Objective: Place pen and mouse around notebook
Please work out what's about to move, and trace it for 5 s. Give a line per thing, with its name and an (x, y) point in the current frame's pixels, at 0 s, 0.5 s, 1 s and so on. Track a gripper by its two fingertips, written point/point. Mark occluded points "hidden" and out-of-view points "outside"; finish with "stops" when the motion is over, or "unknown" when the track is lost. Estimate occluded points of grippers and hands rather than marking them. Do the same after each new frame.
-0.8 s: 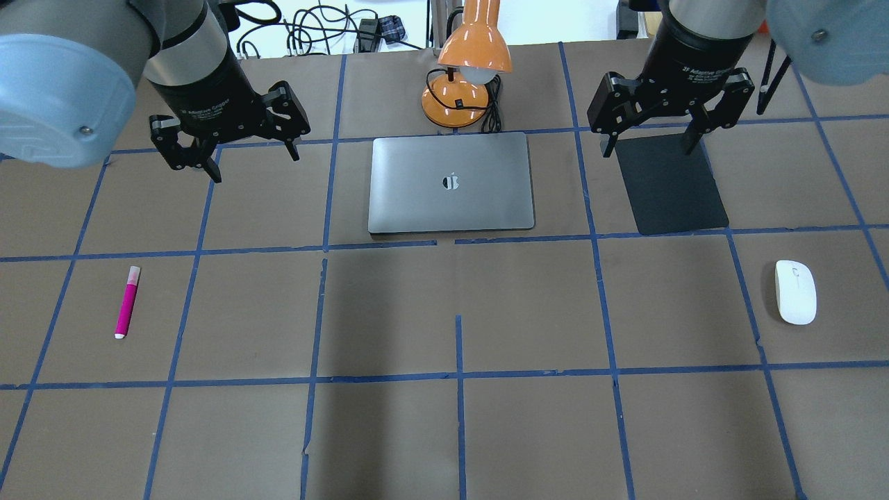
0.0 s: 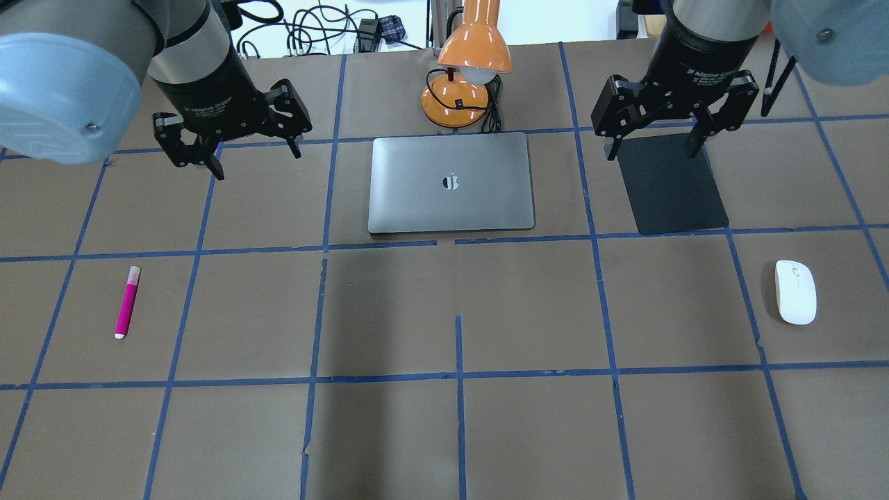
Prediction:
white computer mouse: (795, 292) (795, 292) (795, 292) (795, 292) (795, 292) (795, 292) (795, 292) (795, 292) (801, 293) (771, 250) (719, 180)
robot's left gripper: (225, 173)/(294, 153) (224, 165)/(294, 150) (223, 164)/(293, 149) (206, 168)/(277, 154) (91, 210)/(156, 204) (87, 292)/(142, 289) (88, 326)/(138, 319) (93, 311)/(139, 305) (114, 307)/(142, 303) (125, 306)/(135, 304) (134, 300)/(143, 298)
robot's right gripper: (609, 156)/(683, 153) (616, 157)/(690, 152) (662, 159)/(732, 156) (758, 205)/(824, 204) (771, 250)/(830, 249) (768, 278)/(824, 279) (769, 287)/(824, 287) (773, 289)/(827, 290) (784, 291)/(822, 292) (800, 241)/(840, 239) (711, 165)/(746, 162)

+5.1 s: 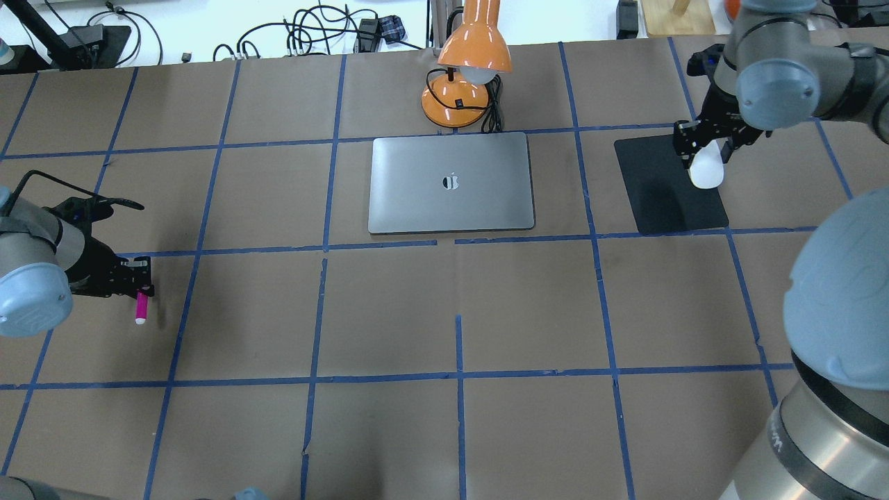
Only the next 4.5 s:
pink pen: (142, 290) (229, 261) (349, 256) (408, 281) (466, 307) stops
white computer mouse: (704, 161) (667, 173) stops
robot's left gripper: (145, 294)/(155, 291) (226, 264)/(234, 258) (370, 265)/(373, 256) (458, 301)/(459, 292) (470, 318)/(471, 291) (419, 288)/(447, 244) (278, 214)/(344, 187) (217, 171)/(289, 162) (213, 166)/(285, 155) (211, 166)/(283, 156)
robot's right gripper: (688, 160)/(721, 156) (652, 172)/(682, 167) (648, 161)/(694, 154) (640, 136)/(695, 127) (629, 136)/(693, 127) (602, 137)/(670, 124) (611, 144)/(680, 131) (611, 134)/(681, 123) stops

